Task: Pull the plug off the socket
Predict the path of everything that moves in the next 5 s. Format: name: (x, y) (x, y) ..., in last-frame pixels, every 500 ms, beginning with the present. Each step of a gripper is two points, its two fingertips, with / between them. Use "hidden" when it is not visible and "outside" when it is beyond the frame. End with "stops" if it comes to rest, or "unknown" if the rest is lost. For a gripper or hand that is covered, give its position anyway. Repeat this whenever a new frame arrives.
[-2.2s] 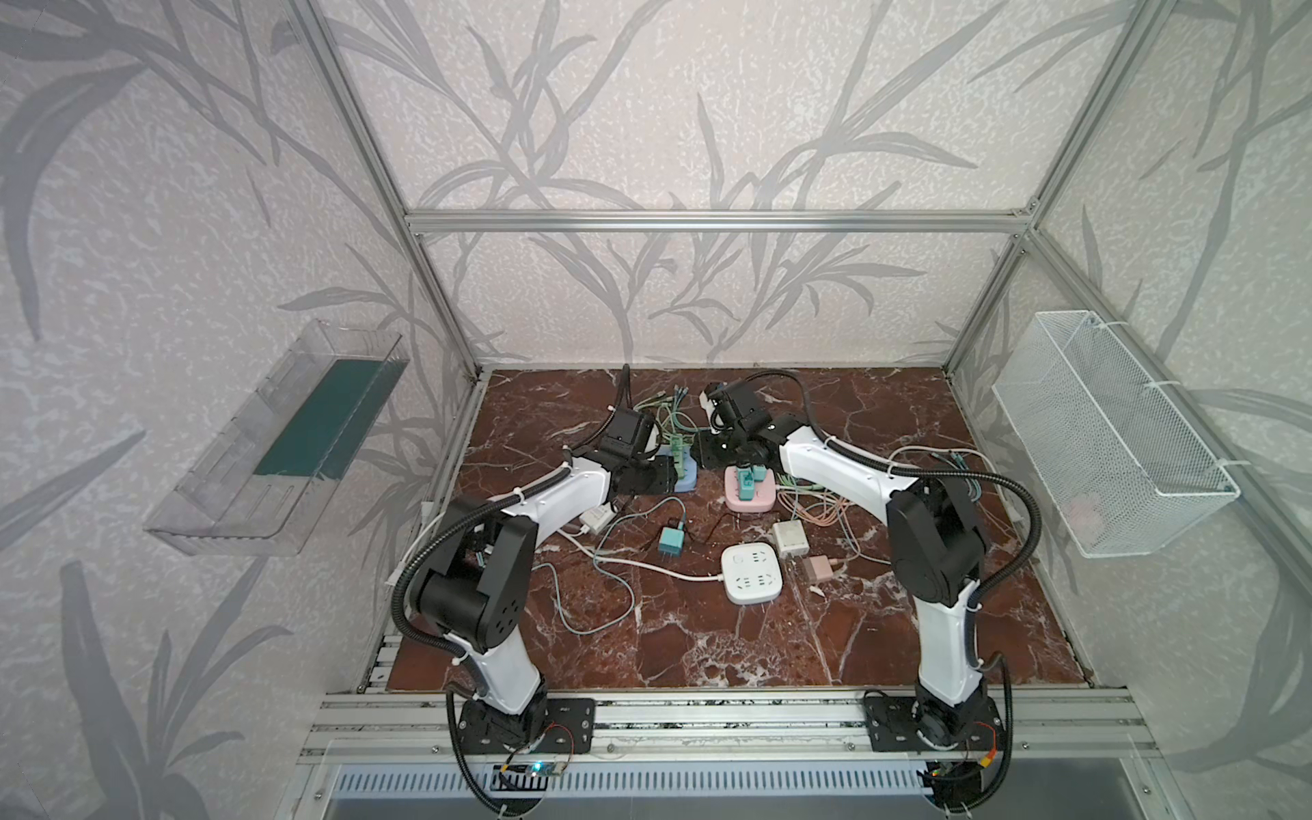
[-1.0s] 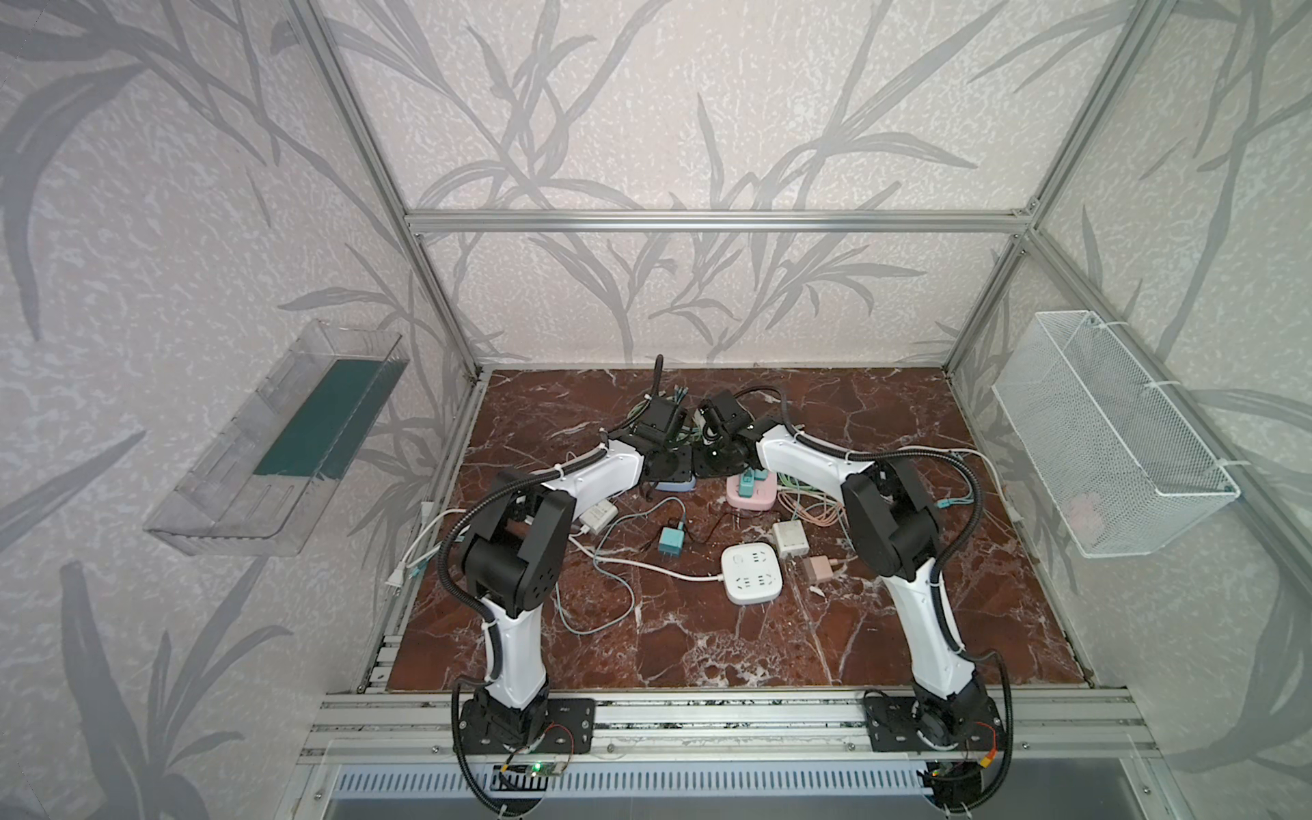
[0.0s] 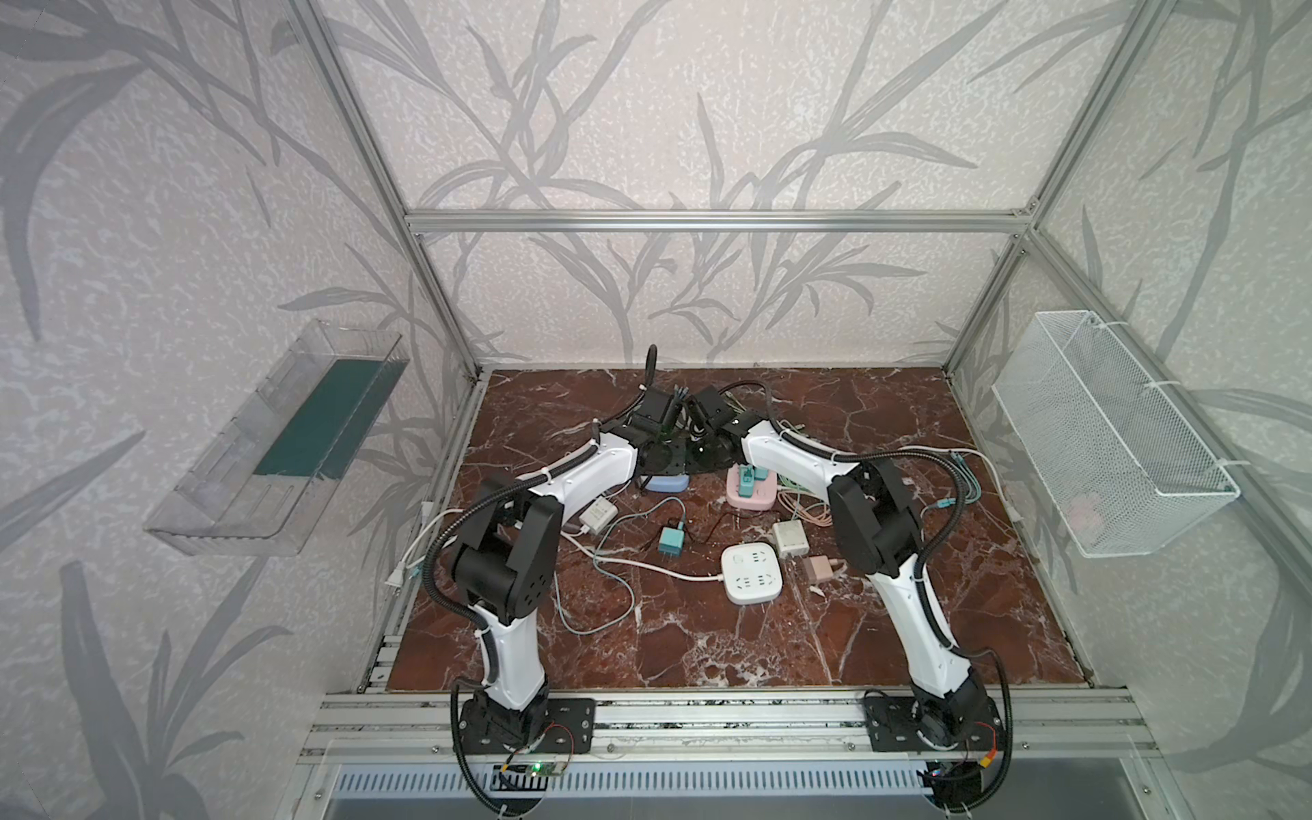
light green plug: hidden (668, 459) (672, 457) hidden hidden hidden hidden hidden hidden (687, 494) (687, 494)
robot's left gripper: (665, 461)/(676, 461) (649, 465)/(660, 464) (655, 472)/(666, 472) (667, 470)/(678, 473) (681, 475)/(691, 480) (685, 487)/(695, 493) (678, 488)/(688, 495) (676, 486)/(699, 503) (658, 470)/(692, 484) (621, 472)/(658, 476) (622, 463)/(657, 462)
robot's right gripper: (681, 467)/(690, 466) (673, 472)/(689, 470) (678, 475)/(699, 472) (696, 441)/(719, 437) (739, 425)/(764, 423) (749, 426)/(774, 425) (750, 426)/(776, 425) (753, 427)/(779, 426) (747, 426)/(773, 423) (691, 445)/(718, 430) (679, 468)/(696, 437)

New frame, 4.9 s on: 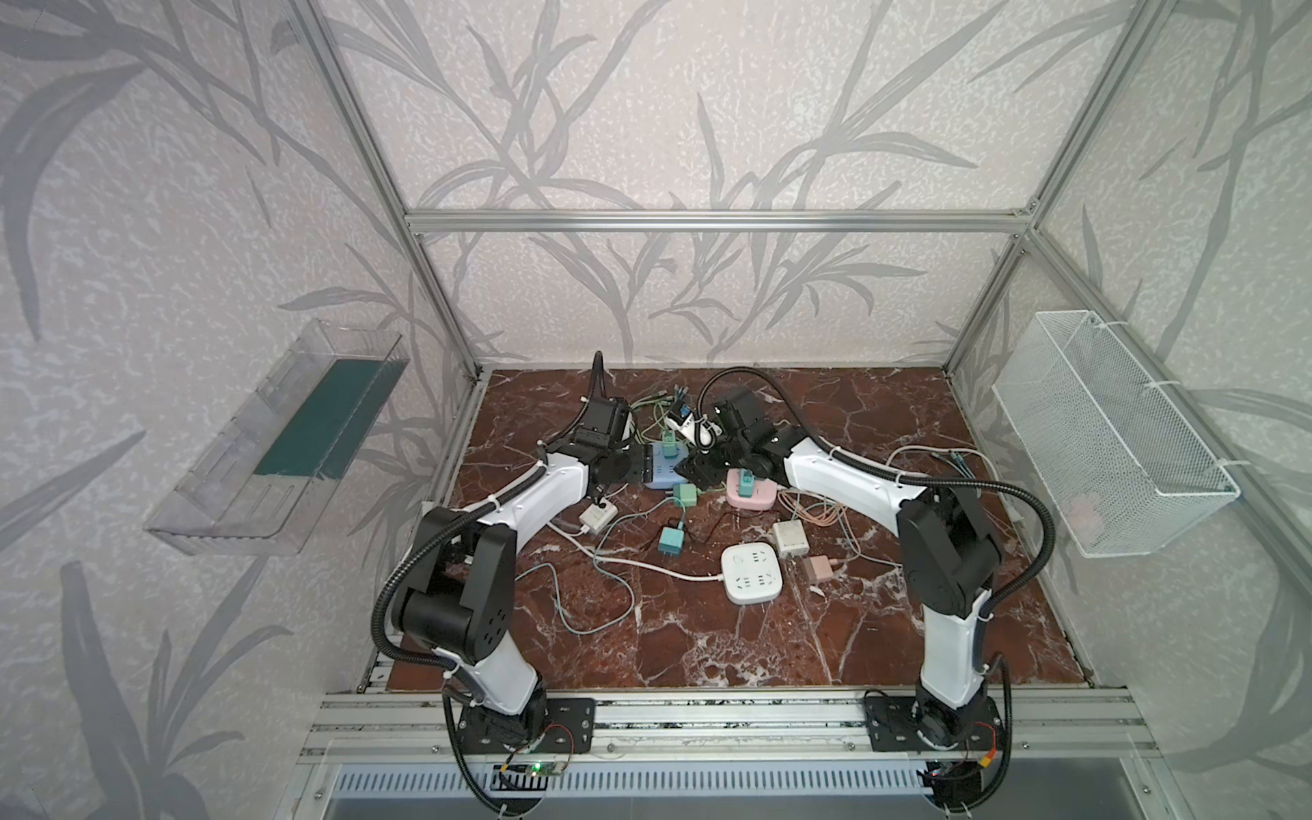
robot's right gripper: (677, 469)/(698, 439) (677, 456)/(685, 424) (667, 456)/(669, 425) (666, 462)/(667, 439) (655, 465)/(656, 447) (656, 463)/(660, 446) (655, 462)/(659, 445) (655, 462)/(659, 445) (655, 460)/(661, 444) (661, 464)/(666, 446) (654, 453)/(661, 436)

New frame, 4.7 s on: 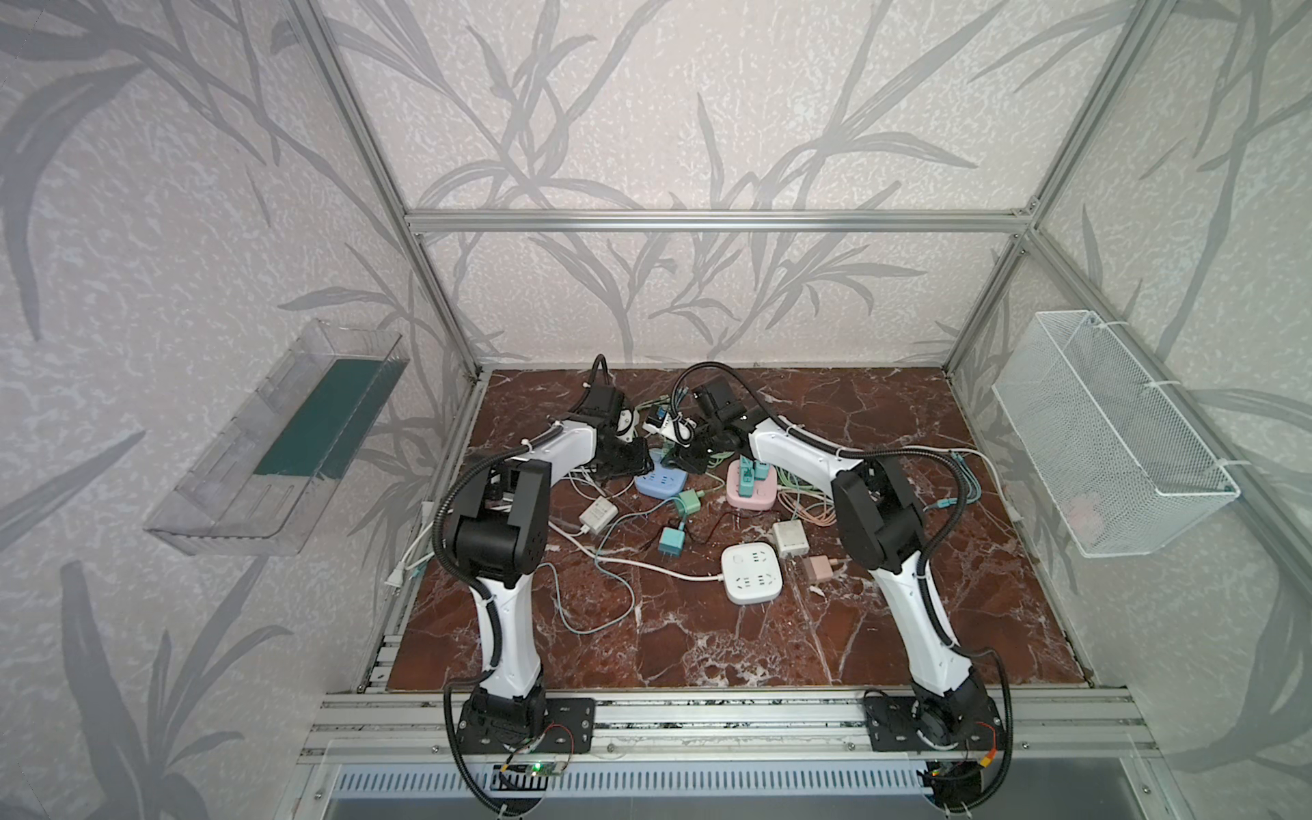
teal-green plug: (668, 455) (662, 441) (660, 418) (667, 423) (671, 425) (674, 429) (676, 433) (678, 435) (675, 437) (667, 440) (662, 441)
robot's right gripper: (661, 463)/(667, 446) (652, 447)/(658, 430) (651, 423)/(660, 406) (662, 432)/(671, 417) (667, 430)/(678, 416) (672, 433)/(683, 420) (674, 435)/(685, 422) (674, 439)/(686, 426) (672, 442)/(684, 429) (667, 446)/(684, 428) (662, 448)/(682, 426)

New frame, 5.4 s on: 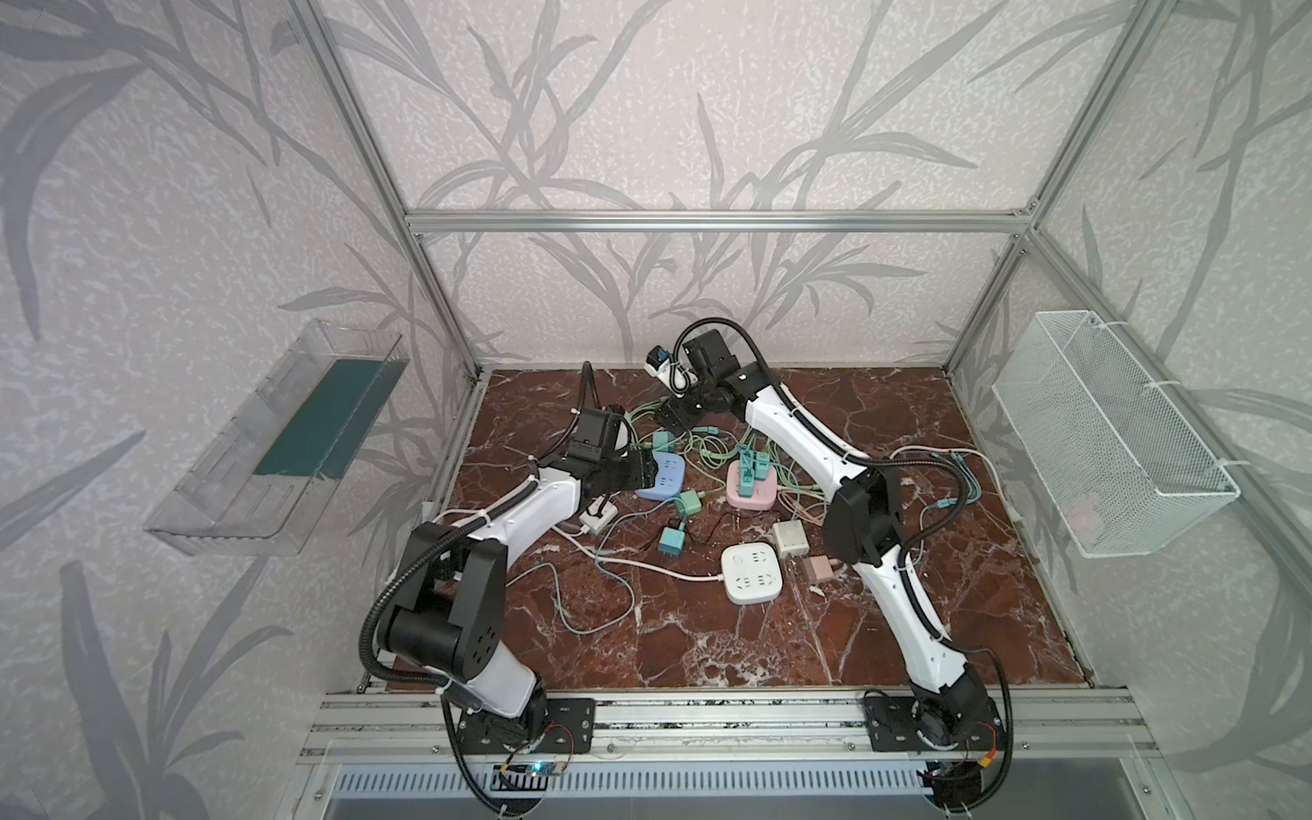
robot's left gripper: (626, 472)/(657, 469) (640, 471)/(679, 472) (668, 475)/(709, 481) (705, 486)/(746, 497) (721, 487)/(761, 498) (730, 484)/(765, 493) (732, 483)/(762, 492) (731, 484)/(758, 491) (736, 479)/(758, 485) stops
robot's right gripper: (655, 420)/(678, 396) (679, 423)/(705, 398) (744, 433)/(775, 412) (782, 464)/(812, 452) (778, 477)/(801, 467) (773, 479)/(792, 472) (777, 490)/(791, 485) (772, 484)/(785, 482) stops

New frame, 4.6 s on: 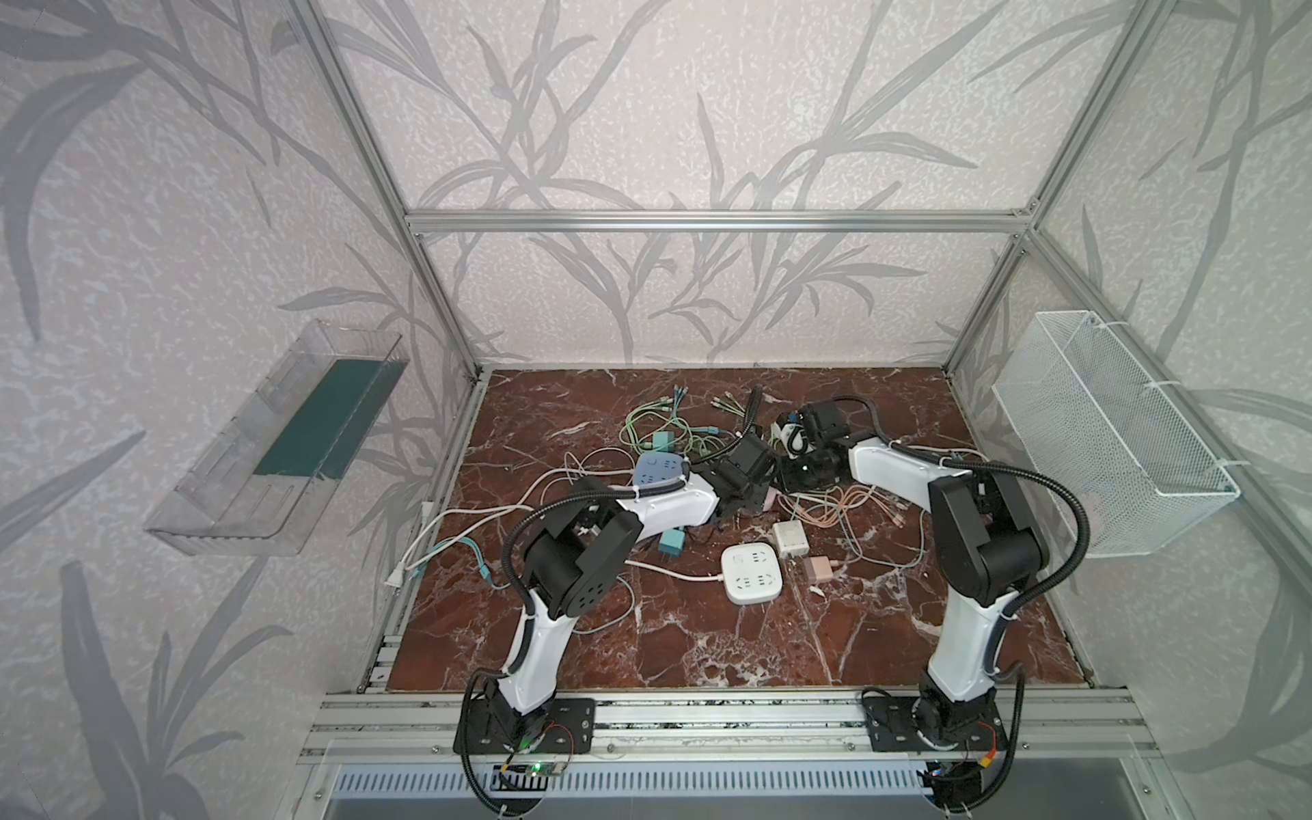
robot's right gripper: (770, 483)/(781, 481) (769, 483)/(779, 482) (770, 483)/(780, 481) (770, 482)/(780, 480) (776, 482)/(785, 479) (777, 482)/(787, 478) (779, 480)/(789, 477) (773, 482)/(784, 478) (769, 485)/(790, 479) (787, 467)/(812, 460) (807, 464)/(836, 459)

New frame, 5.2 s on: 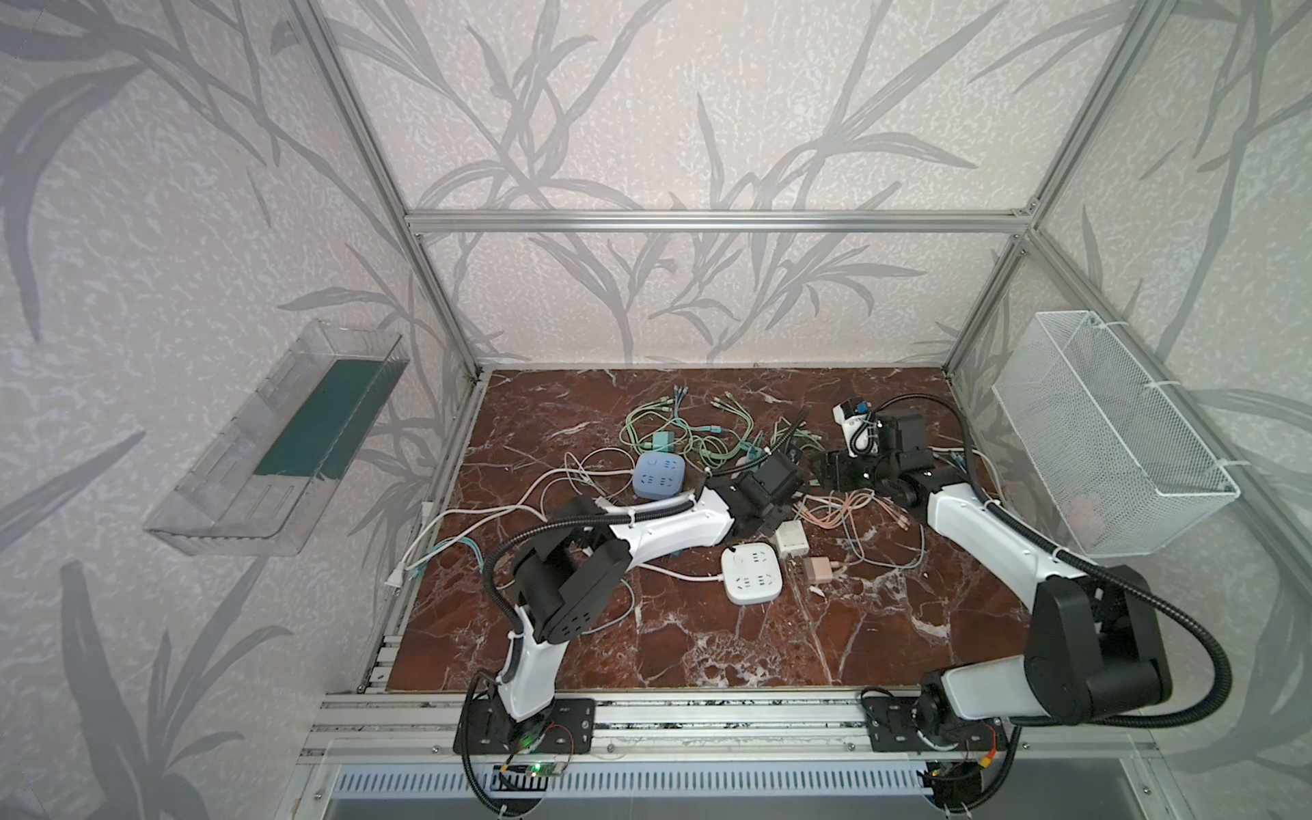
robot's left gripper: (758, 493)/(768, 500) (755, 505)/(764, 514) (749, 511)/(757, 521) (747, 514)/(755, 526) (748, 505)/(763, 528) (748, 506)/(767, 536) (742, 498)/(769, 532) (720, 483)/(754, 510) (711, 473)/(748, 492) (706, 464)/(743, 479) (703, 467)/(739, 479)
robot's right gripper: (809, 463)/(839, 457) (811, 464)/(841, 459) (813, 465)/(844, 460) (815, 464)/(846, 460) (817, 464)/(848, 459) (818, 463)/(850, 459) (813, 463)/(842, 458) (806, 461)/(833, 452) (786, 478)/(809, 460) (779, 474)/(799, 453) (775, 476)/(792, 452)

